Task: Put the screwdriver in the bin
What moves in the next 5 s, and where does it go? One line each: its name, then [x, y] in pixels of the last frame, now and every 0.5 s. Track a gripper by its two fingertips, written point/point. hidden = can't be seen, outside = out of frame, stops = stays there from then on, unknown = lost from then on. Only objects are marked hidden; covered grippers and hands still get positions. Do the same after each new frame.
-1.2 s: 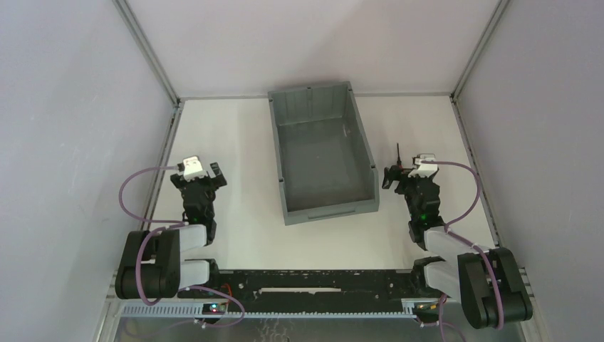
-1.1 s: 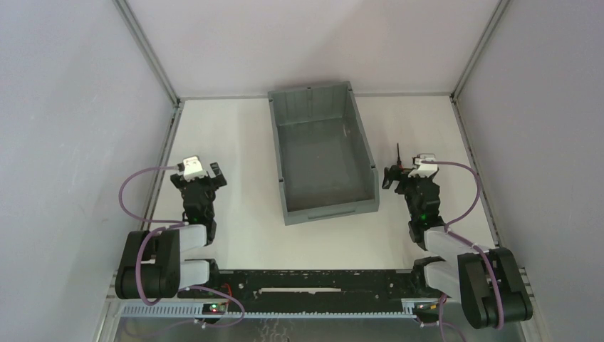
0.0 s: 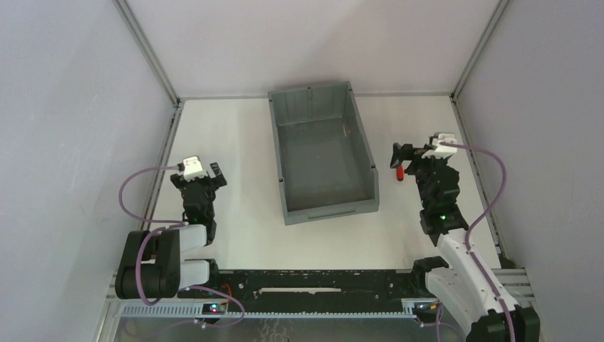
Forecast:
red-handled screwdriver: [399, 162] [399, 162] [399, 162] [399, 162] [399, 162] [399, 162] [398, 162] [400, 153] [407, 128] [416, 98] [404, 84]
right gripper: [394, 165]/[421, 169] [413, 140]/[447, 146] [423, 119]/[460, 125] [409, 120]/[441, 125] [396, 137]/[423, 140] [388, 161]/[411, 163] [390, 168]/[406, 169] [397, 160]/[403, 160] [403, 137]/[411, 138] [412, 112]/[420, 113] [400, 99]/[409, 100]

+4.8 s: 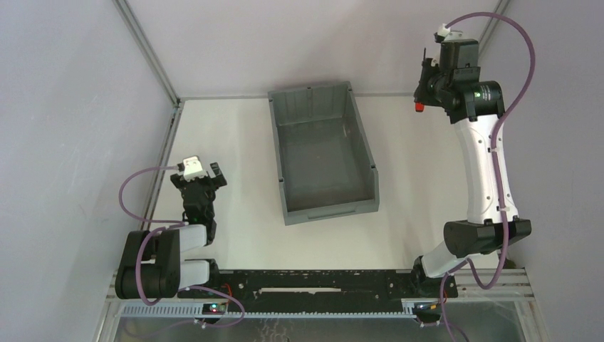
red-handled screwdriver: [421, 82] [384, 85] [344, 94] [335, 127] [332, 147] [329, 163] stops
right gripper: [416, 98]/[425, 99] [381, 100]/[389, 100] [342, 109]/[350, 108] [333, 137]/[341, 136] [330, 155]/[338, 154] [327, 169]/[334, 168] [316, 171]/[339, 167] [313, 163]/[337, 160] [312, 122]/[342, 119] [340, 104]/[373, 103] [399, 97]/[434, 100]

